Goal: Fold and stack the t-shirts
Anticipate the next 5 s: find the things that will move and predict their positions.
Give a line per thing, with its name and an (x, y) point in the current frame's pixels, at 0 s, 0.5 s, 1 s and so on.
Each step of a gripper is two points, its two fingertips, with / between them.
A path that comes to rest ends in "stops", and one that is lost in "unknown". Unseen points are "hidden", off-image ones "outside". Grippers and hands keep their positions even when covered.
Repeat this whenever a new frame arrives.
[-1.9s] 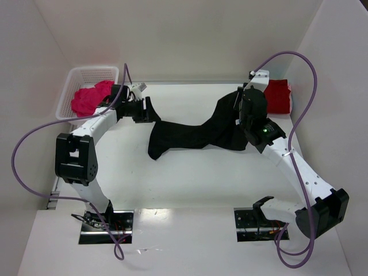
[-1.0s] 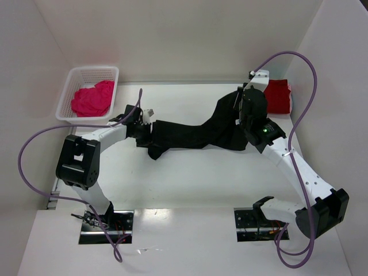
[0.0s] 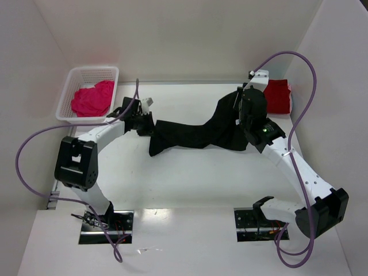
black t-shirt: (207, 128) (203, 120) (205, 97) (215, 94) (238, 97) (256, 97) (240, 97) (242, 96) stops
robot's left gripper: (158, 135)/(158, 135) (147, 112)/(147, 112) (126, 88)/(126, 88) (111, 72)/(111, 72) (123, 102)/(123, 102) (164, 129)/(169, 130) (199, 150)/(205, 155) (224, 132)/(231, 140) (234, 134)/(242, 143) (227, 125)/(237, 130) (228, 123)/(236, 127)
robot's right gripper: (244, 93)/(244, 93) (245, 88)/(245, 88) (265, 60)/(265, 60) (276, 41)/(276, 41) (276, 45)/(276, 45) (267, 50)/(267, 50) (263, 44)/(263, 44) (262, 40)/(262, 40) stops

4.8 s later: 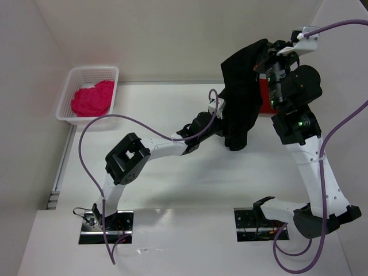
black t-shirt: (243, 93) (241, 93) (240, 95) (241, 95) (240, 95) (221, 110) (201, 125) (188, 133) stops
robot's left gripper: (228, 122)/(238, 126) (230, 120)/(230, 120) (217, 105)/(223, 109) (231, 118)/(236, 123) (226, 113)/(226, 113) (165, 81)/(165, 81) (160, 93)/(160, 93) (158, 114)/(158, 114) (155, 123)/(164, 123) (159, 143)/(170, 147) (156, 146)/(166, 150)
robot's right gripper: (263, 40)/(263, 40) (262, 41)/(262, 41) (261, 42)/(261, 42) (261, 41)/(261, 41) (262, 41)/(262, 41) (257, 43)/(257, 43) (244, 64)/(244, 64) (225, 98)/(225, 98) (224, 94)/(224, 94) stops

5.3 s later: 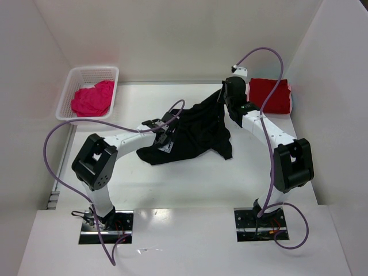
black t-shirt: (190, 133) (190, 133) (190, 133) (190, 131) (195, 114) (200, 97) (196, 106) (190, 122) (185, 126) (186, 110) (186, 103)
robot's left gripper: (156, 146)/(167, 150) (158, 148)/(166, 152) (160, 149)/(160, 149) (156, 125)/(156, 125) (117, 81)/(117, 81) (99, 59)/(99, 59) (96, 57)/(96, 57) (105, 80)/(105, 80) (112, 102)/(112, 102) (109, 73)/(109, 73) (80, 84)/(80, 84)
robot's right gripper: (224, 92)/(224, 92) (224, 92)/(224, 92) (224, 92)/(224, 92) (225, 89)/(225, 89) (260, 42)/(260, 42) (289, 50)/(289, 50) (272, 77)/(272, 77) (248, 111)/(248, 111) (232, 127)/(232, 127) (244, 83)/(244, 83) (271, 80)/(271, 80)

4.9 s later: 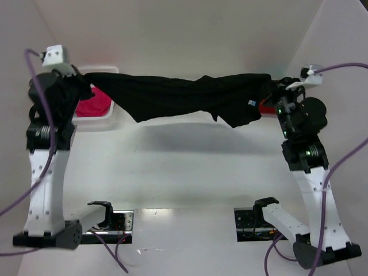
black t-shirt: (187, 97) (183, 135) (182, 156) (187, 151) (187, 147) (188, 144) stops
robot's left gripper: (89, 76)/(89, 76) (82, 95)/(82, 95) (121, 113)/(121, 113) (127, 113)/(127, 113) (129, 105)/(129, 105) (137, 99)/(137, 99) (143, 111)/(143, 111) (143, 118)/(143, 118) (138, 117)/(138, 117) stops
robot's right gripper: (264, 78)/(264, 78) (280, 85)/(280, 85) (240, 124)/(240, 124) (236, 125)/(236, 125) (240, 119)/(240, 119) (245, 115)/(245, 115) (235, 109)/(250, 116) (228, 97)/(242, 101) (221, 106)/(234, 108) (220, 110)/(231, 111) (218, 111)/(230, 112)

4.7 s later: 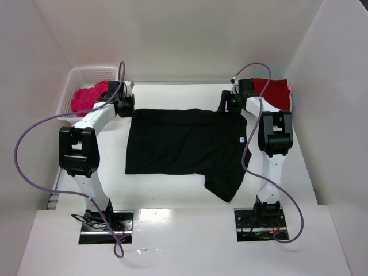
robot's right gripper: (218, 111)/(228, 111) (218, 112)/(230, 113) (212, 117)/(226, 117) (219, 113)/(234, 112) (224, 110)/(239, 109) (222, 113)/(235, 112) (226, 115)/(228, 115) (228, 114)/(228, 114) (227, 125)/(230, 125) (225, 122)/(241, 123) (225, 125)/(237, 126)

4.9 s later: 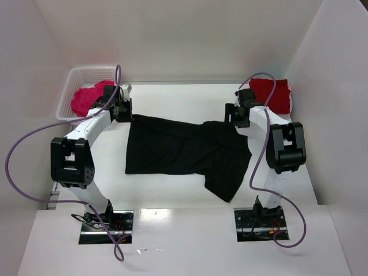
black t-shirt: (189, 151) (189, 151) (189, 151) (189, 138) (188, 127) (186, 126) (186, 125) (187, 123) (187, 131) (187, 136) (187, 137)
robot's left gripper: (134, 120)/(134, 120) (134, 120)/(134, 120) (134, 120)/(134, 120) (129, 106)/(129, 106) (126, 89)/(126, 89) (129, 91)/(129, 91) (131, 89)/(131, 89) (131, 86)/(131, 86) (132, 109)/(132, 109) (131, 115)/(131, 115) (131, 119)/(131, 119)
robot's right gripper: (225, 125)/(238, 127) (226, 129)/(236, 130) (230, 129)/(230, 129) (237, 89)/(237, 89) (241, 78)/(241, 78) (235, 88)/(235, 88) (233, 86)/(233, 86) (233, 78)/(233, 78) (233, 102)/(233, 102) (234, 107)/(234, 107) (233, 114)/(233, 114)

